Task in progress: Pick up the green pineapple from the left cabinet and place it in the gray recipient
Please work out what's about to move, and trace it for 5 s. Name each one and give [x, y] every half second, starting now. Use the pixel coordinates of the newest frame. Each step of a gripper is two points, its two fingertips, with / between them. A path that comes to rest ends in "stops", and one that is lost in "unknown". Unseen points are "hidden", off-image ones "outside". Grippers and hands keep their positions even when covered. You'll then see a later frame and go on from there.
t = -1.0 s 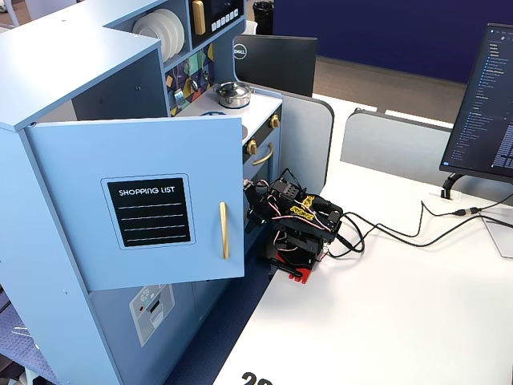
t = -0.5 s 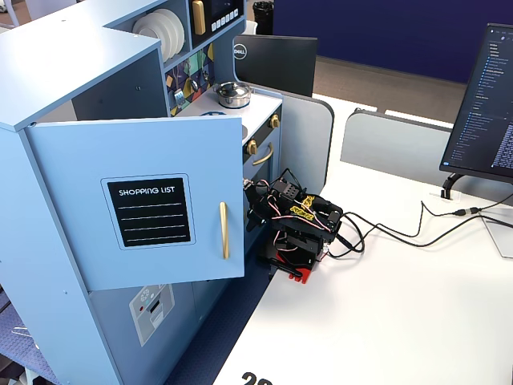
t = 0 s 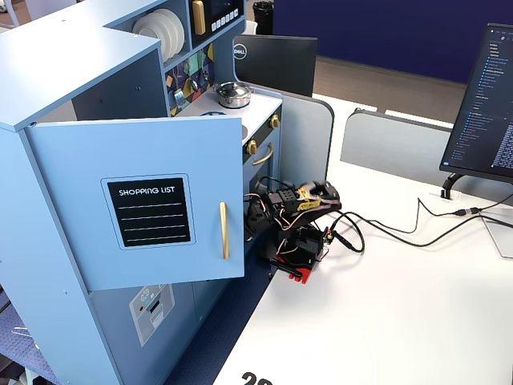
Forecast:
black robot gripper: [228, 251]/[234, 254] [203, 229]/[208, 236] [178, 207]/[186, 225] [165, 202]/[172, 218] [155, 201]/[161, 213] [176, 158]/[176, 170] [197, 116]/[192, 128] [205, 107]/[199, 121] [203, 120]/[200, 138] [209, 147]/[209, 163] [224, 194]/[229, 202]

